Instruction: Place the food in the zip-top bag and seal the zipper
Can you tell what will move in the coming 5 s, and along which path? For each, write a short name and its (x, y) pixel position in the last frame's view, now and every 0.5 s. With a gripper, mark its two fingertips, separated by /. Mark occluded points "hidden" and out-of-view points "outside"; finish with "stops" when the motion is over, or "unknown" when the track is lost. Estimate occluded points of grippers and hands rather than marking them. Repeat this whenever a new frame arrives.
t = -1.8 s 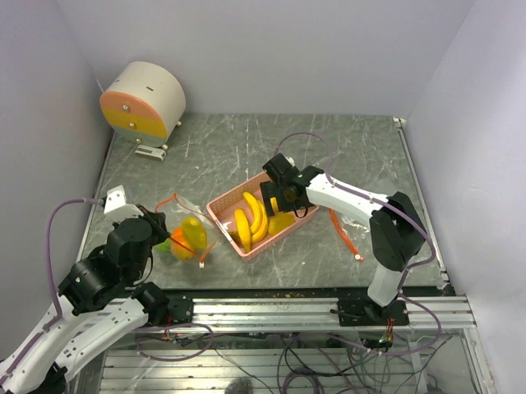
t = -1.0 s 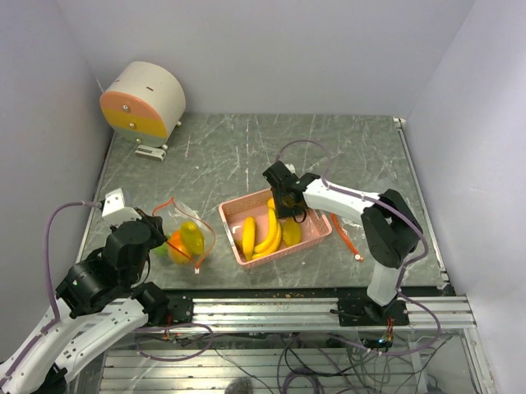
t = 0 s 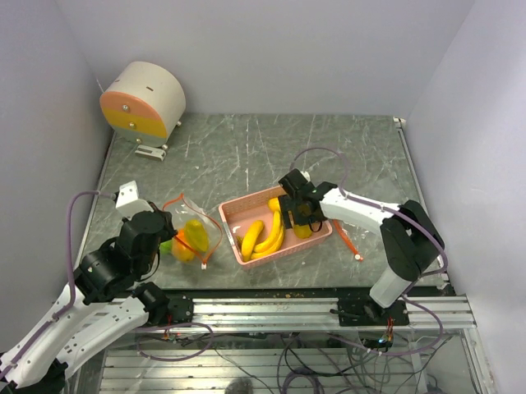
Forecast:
yellow pear: (302, 225) (301, 222) (283, 216) (237, 219) (214, 212) (205, 211) (210, 214) (216, 217) (217, 220) stops
yellow starfruit: (196, 235) (196, 236) (200, 233) (210, 229) (215, 227) (215, 228) (212, 230) (212, 234) (212, 235) (212, 236) (209, 231)
orange mango: (184, 245) (184, 245) (188, 243) (196, 239) (201, 236) stops
round green fruit: (165, 243) (165, 244) (169, 242) (177, 239) (181, 239) (183, 238) stops
clear zip-top bag with orange zipper: (187, 232) (187, 233) (192, 231) (199, 225) (202, 223) (203, 222) (203, 221) (205, 222) stops
robot's left gripper: (169, 213)/(169, 213) (168, 214)/(168, 214) (178, 209)/(178, 209) (193, 204)/(193, 204) (193, 204)/(193, 204) (193, 205)/(193, 205) (191, 206)/(191, 206) (193, 203)/(193, 203) (198, 205)/(198, 205) stops
robot's right gripper: (291, 225)/(314, 220) (294, 225)/(310, 222) (275, 204)/(289, 198) (228, 229)/(236, 217) (205, 222)/(213, 210) (194, 225)/(213, 203) (216, 216)/(237, 192) (223, 228)/(241, 205) (234, 233)/(244, 205) (222, 256)/(226, 231) (217, 253)/(219, 242)

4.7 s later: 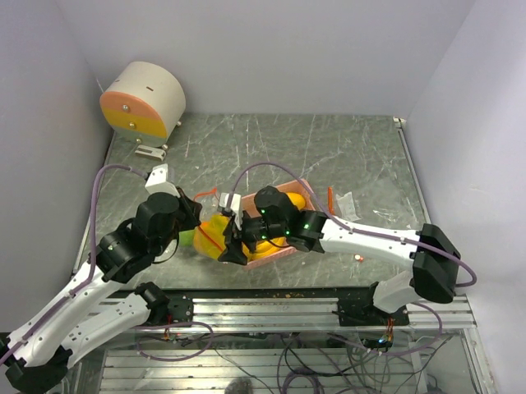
yellow pear: (219, 223) (219, 223) (219, 223) (214, 210) (212, 205) (212, 204) (208, 216) (209, 224) (214, 231) (215, 235) (218, 225)
yellow starfruit: (212, 236) (207, 228) (202, 219) (205, 213) (205, 212) (206, 214) (202, 222) (203, 228) (208, 234) (210, 240) (219, 233)
orange mango: (206, 238) (203, 235) (200, 232) (209, 227) (210, 222) (210, 222) (207, 231) (207, 239) (213, 243) (215, 247) (214, 238)
round green fruit: (186, 235) (184, 235) (181, 236) (193, 233) (194, 232) (194, 234) (191, 246) (192, 256) (198, 261) (199, 266) (195, 255)
clear zip-top bag with orange zipper: (205, 226) (207, 223) (208, 221) (212, 217) (211, 215) (210, 216) (206, 221) (207, 227) (211, 236) (212, 241) (217, 230)
robot's left gripper: (200, 205)/(200, 205) (201, 204)/(201, 204) (169, 204)/(198, 201) (189, 202)/(209, 209) (198, 196)/(218, 204) (208, 193)/(208, 193) (195, 201)/(195, 201) (194, 209)/(194, 209) (206, 216)/(206, 216) (205, 219)/(205, 219) (176, 203)/(200, 221)
robot's right gripper: (218, 259)/(222, 236) (216, 244)/(217, 243) (204, 211)/(205, 211) (202, 194)/(202, 193) (196, 180)/(197, 180) (198, 183)/(199, 183) (205, 188)/(212, 183) (222, 207)/(221, 183) (214, 222)/(200, 194) (210, 229)/(200, 214) (215, 214)/(215, 213)

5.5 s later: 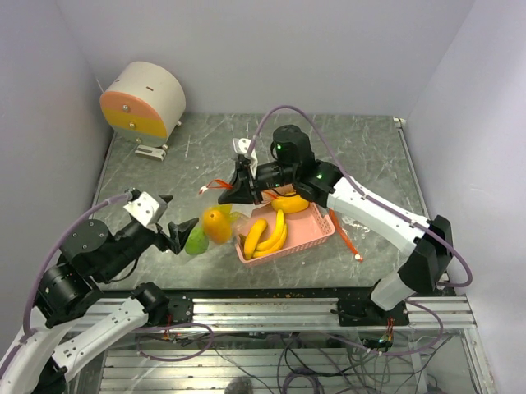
yellow pear: (224, 213) (224, 212) (225, 212) (226, 217) (227, 219) (226, 219) stops
yellow starfruit: (231, 222) (233, 220) (233, 221) (236, 226) (238, 228) (237, 229) (235, 232) (233, 235) stops
orange mango: (217, 226) (221, 224) (222, 226) (223, 232) (224, 234) (224, 233) (224, 236) (224, 238) stops
round green fruit: (196, 241) (200, 240) (201, 241) (202, 249) (203, 250) (203, 247) (202, 249) stops
clear zip-top bag with orange zipper: (224, 219) (226, 218) (226, 219) (227, 224) (228, 225) (227, 225) (227, 228) (226, 231) stops
robot's left gripper: (174, 197)/(198, 217) (200, 188)/(211, 199) (205, 189)/(217, 201) (193, 186)/(209, 201) (200, 185)/(212, 197) (211, 192)/(211, 192) (211, 199)/(211, 199) (216, 205)/(216, 205) stops
robot's right gripper: (218, 202)/(218, 200) (219, 200)/(219, 199) (219, 203)/(219, 201) (220, 206)/(220, 205) (221, 210)/(221, 209) (221, 210)/(221, 209) (222, 215)/(221, 212) (231, 214)/(226, 196) (224, 204)/(219, 185) (215, 212)/(209, 196) (208, 207)/(206, 202)

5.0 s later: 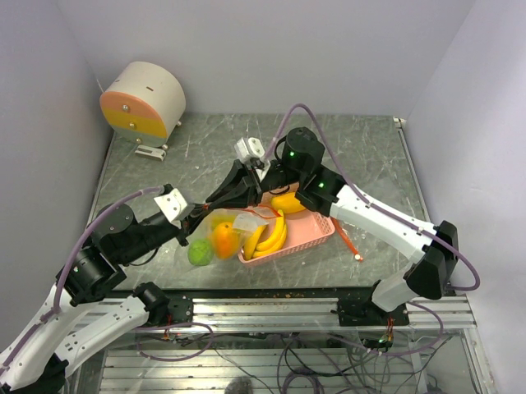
yellow pear: (223, 222) (222, 222) (219, 223) (210, 224) (194, 223) (178, 219) (171, 219) (178, 220) (185, 221) (190, 222) (190, 222)
yellow starfruit: (233, 236) (232, 236) (230, 236) (220, 234) (204, 230) (188, 223) (174, 225) (175, 230) (177, 236) (178, 240) (178, 240)
orange mango: (225, 240) (224, 241) (223, 241) (213, 240) (197, 237) (182, 228) (176, 224) (188, 227) (199, 230) (208, 232) (208, 232)
round green fruit: (201, 253) (200, 253) (199, 254) (191, 256) (175, 257) (166, 252) (168, 248) (177, 252) (186, 256) (192, 259) (192, 259)
clear zip-top bag with orange zipper: (226, 232) (226, 232) (223, 232) (212, 232) (195, 229) (181, 222) (175, 218) (186, 224) (198, 229) (206, 233) (206, 233)
clear zip-top bag with orange zipper: (367, 216) (367, 216) (367, 216) (367, 216) (367, 216) (367, 216) (368, 217) (375, 221) (381, 226) (387, 230) (390, 232)
robot's left gripper: (213, 207)/(213, 207) (213, 207)/(213, 207) (210, 208)/(210, 208) (192, 206)/(192, 206) (167, 198)/(167, 198) (153, 190)/(153, 190) (136, 184)/(170, 181) (141, 184)/(174, 183) (148, 184)/(182, 185) (153, 184)/(187, 187) (165, 183)/(197, 189)
robot's right gripper: (207, 207)/(206, 202) (207, 205)/(205, 200) (207, 202)/(206, 200) (223, 195)/(222, 193) (242, 193)/(242, 192) (245, 191)/(251, 166) (301, 163)/(330, 164) (327, 188)/(353, 194) (335, 202)/(353, 206) (345, 188)/(373, 199) (359, 213)/(384, 226)

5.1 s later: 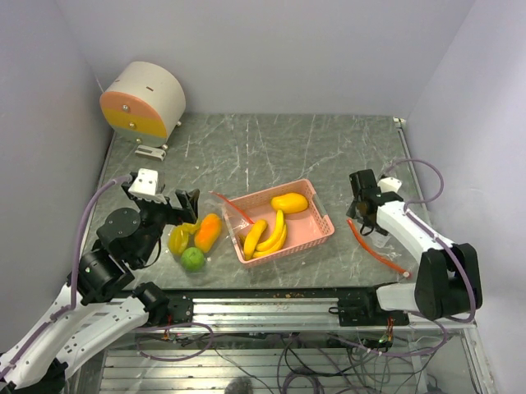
clear zip-top bag with orange zipper: (390, 232) (374, 170) (306, 136) (270, 131) (267, 132) (264, 136) (265, 144) (216, 148) (202, 158) (239, 170) (232, 173)
robot's left gripper: (166, 183)/(198, 189) (170, 184)/(201, 190) (212, 174)/(238, 193) (228, 162)/(251, 187) (233, 154)/(256, 176) (248, 157)/(264, 173) (241, 159)/(241, 159) (162, 171)/(162, 171) (192, 191)/(192, 191) (216, 187)/(216, 187) (215, 187)/(215, 187)
robot's right gripper: (360, 217)/(383, 229) (367, 194)/(368, 195) (292, 159)/(292, 159) (270, 147)/(271, 148) (268, 153)/(268, 153) (267, 159)/(267, 159) (272, 154)/(275, 157) (286, 154)/(305, 154) (256, 180)/(275, 174) (230, 187)/(247, 181) (228, 185)/(245, 179)

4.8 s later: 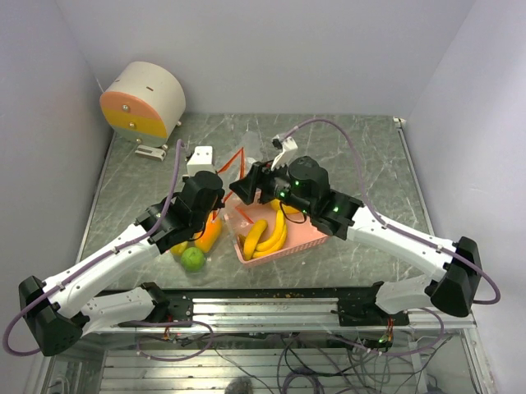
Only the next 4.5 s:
banana bunch: (270, 236) (270, 236) (270, 236) (270, 236) (270, 236) (271, 237) (276, 238) (276, 229) (269, 214) (263, 198)
single banana: (254, 237) (254, 237) (254, 237) (254, 237) (254, 237) (255, 237) (263, 237) (269, 237) stops
clear zip-top bag with orange zipper: (239, 169) (221, 180) (203, 191) (206, 199) (210, 201) (210, 201) (210, 201) (211, 199) (213, 195) (215, 192)
robot's left gripper: (215, 187)/(215, 187) (213, 186)/(213, 186) (170, 183)/(170, 183) (197, 201)/(197, 201) (200, 201)/(200, 201) (201, 201)/(201, 201) (201, 202)/(201, 202) (201, 201)/(201, 201) (201, 200)/(201, 200) (203, 194)/(203, 194)
robot's right gripper: (231, 185)/(247, 179) (227, 178)/(245, 175) (239, 184)/(257, 180) (231, 203)/(252, 192) (260, 198)/(283, 192) (278, 225)/(300, 223) (278, 227)/(288, 227) (286, 205)/(294, 204) (290, 192)/(299, 190) (277, 174)/(286, 172)

